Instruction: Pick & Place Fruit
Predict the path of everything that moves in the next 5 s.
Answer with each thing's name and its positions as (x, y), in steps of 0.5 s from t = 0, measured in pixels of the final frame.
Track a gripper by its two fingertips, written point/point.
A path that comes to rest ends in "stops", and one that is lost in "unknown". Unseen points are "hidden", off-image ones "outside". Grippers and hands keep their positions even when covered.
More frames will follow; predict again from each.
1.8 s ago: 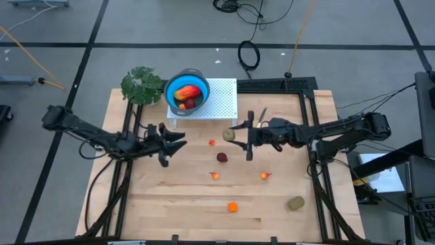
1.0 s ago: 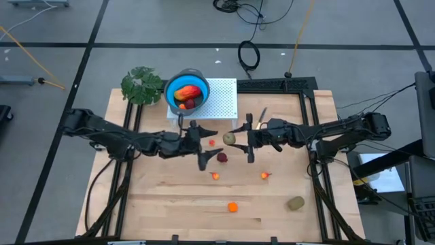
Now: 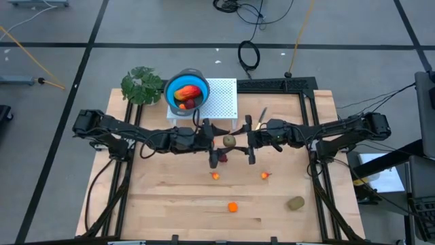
brown kiwi: (229, 141) (229, 141) (226, 136) (211, 112) hidden hidden hidden hidden hidden hidden hidden
robot's left gripper: (230, 133)/(234, 147) (231, 137)/(233, 144) (228, 130)/(231, 138) (210, 104)/(215, 111) (195, 85)/(200, 92) (190, 83)/(195, 89) (193, 91)/(197, 97) (189, 90)/(192, 97) (185, 92)/(188, 99) stops
robot's right gripper: (228, 147)/(227, 137) (228, 147)/(227, 137) (228, 147)/(229, 133) (231, 146)/(232, 134) (232, 137)/(232, 135) (234, 131)/(234, 131) (235, 125)/(235, 125) (236, 124)/(236, 124) stops

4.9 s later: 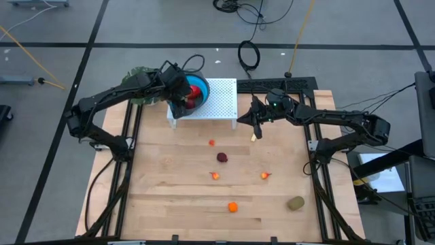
robot's left gripper: (183, 96)/(186, 103) (183, 93)/(186, 103) (179, 79)/(185, 91) (188, 96)/(189, 98) (205, 115)/(205, 116) (204, 131)/(204, 131) (186, 137)/(186, 137) (173, 134)/(173, 134) (170, 134)/(170, 134) stops
robot's right gripper: (237, 121)/(237, 121) (236, 121)/(236, 121) (237, 121)/(237, 120) (245, 128)/(245, 128) (255, 147)/(255, 147) (261, 167)/(261, 167) (270, 186)/(270, 186) (287, 196)/(287, 196) (295, 205)/(295, 204) (300, 207)/(297, 199) (301, 209)/(297, 196)

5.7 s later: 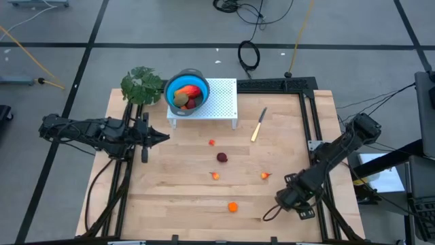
robot's left gripper: (169, 137)/(169, 137) (169, 135)/(169, 136) (169, 136)/(169, 137) (170, 138)/(170, 138) (165, 140)/(165, 141) (161, 141)/(161, 142) (161, 142)/(161, 143) (161, 140)/(161, 141) (161, 136)/(161, 137) (160, 134)/(160, 134) (159, 130)/(159, 130)
robot's right gripper: (300, 209)/(296, 197) (298, 206)/(293, 195) (298, 205)/(294, 194) (294, 204)/(292, 196) (277, 210)/(276, 203) (245, 202)/(246, 197) (224, 156)/(224, 155) (227, 115)/(225, 116) (229, 110)/(230, 103) (227, 114)/(230, 104) (225, 113)/(229, 104)

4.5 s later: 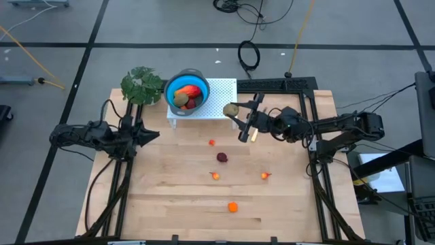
brown kiwi: (231, 110) (230, 109) (230, 110) (228, 115) (228, 117) (228, 119) (227, 125) (226, 131) (226, 131) (227, 134) (221, 135)
robot's left gripper: (160, 134)/(160, 134) (159, 130)/(159, 130) (159, 126)/(159, 128) (162, 119)/(161, 125) (179, 121)/(179, 132) (205, 121)/(208, 134) (220, 126)/(225, 139) (224, 126)/(228, 137) (226, 130)/(228, 137) (226, 134)/(227, 143) (221, 135)/(223, 143)
robot's right gripper: (227, 114)/(230, 104) (225, 113)/(229, 104) (225, 115)/(228, 106) (225, 117)/(227, 108) (225, 113)/(226, 109) (225, 115)/(226, 110) (225, 123)/(224, 118) (224, 131)/(223, 124) (224, 130)/(223, 124) (225, 133)/(223, 123) (227, 125)/(227, 113)

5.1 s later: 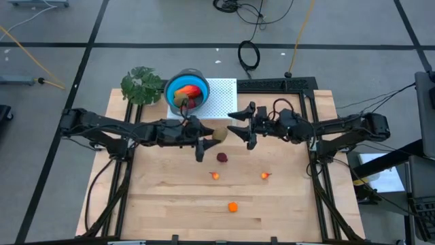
brown kiwi: (220, 135) (207, 118) (194, 100) (181, 83) (181, 84) (182, 86) (182, 87) (180, 86) (177, 86) stops
robot's left gripper: (218, 132)/(220, 139) (199, 107)/(205, 114) (191, 93)/(197, 100) (178, 82)/(183, 89) (175, 83)/(180, 90) (177, 86)/(182, 93) (175, 83)/(182, 93) (172, 89)/(179, 97) (183, 112)/(183, 113) (184, 128)/(184, 129) (182, 134)/(182, 135)
robot's right gripper: (227, 125)/(228, 114) (237, 128)/(238, 125) (250, 131)/(250, 131) (255, 130)/(255, 130) (255, 129)/(255, 129) (255, 129)/(255, 129) (255, 129)/(255, 129) (255, 129)/(255, 129) (255, 134)/(255, 134) (257, 154)/(257, 154) (263, 167)/(263, 167)

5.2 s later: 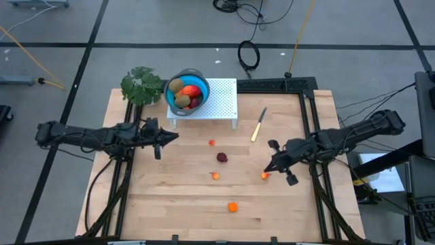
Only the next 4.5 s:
yellow-red cherry: (265, 176) hidden hidden hidden hidden (265, 176) (256, 175) (249, 160) (243, 144) (240, 139)
robot's left gripper: (179, 135)/(179, 135) (176, 135)/(176, 135) (176, 135)/(176, 136) (176, 135)/(176, 136) (176, 135)/(176, 136) (176, 135)/(176, 136) (176, 135)/(176, 136) (175, 135)/(175, 135) (174, 137)/(174, 137) (190, 137)/(190, 137)
robot's right gripper: (265, 172)/(265, 172) (267, 181)/(267, 180) (268, 182)/(265, 175) (266, 183)/(262, 172) (267, 181)/(264, 171) (266, 179)/(264, 173) (259, 178)/(258, 175) (244, 160)/(243, 157) (243, 145)/(243, 142) (240, 139)/(240, 136)

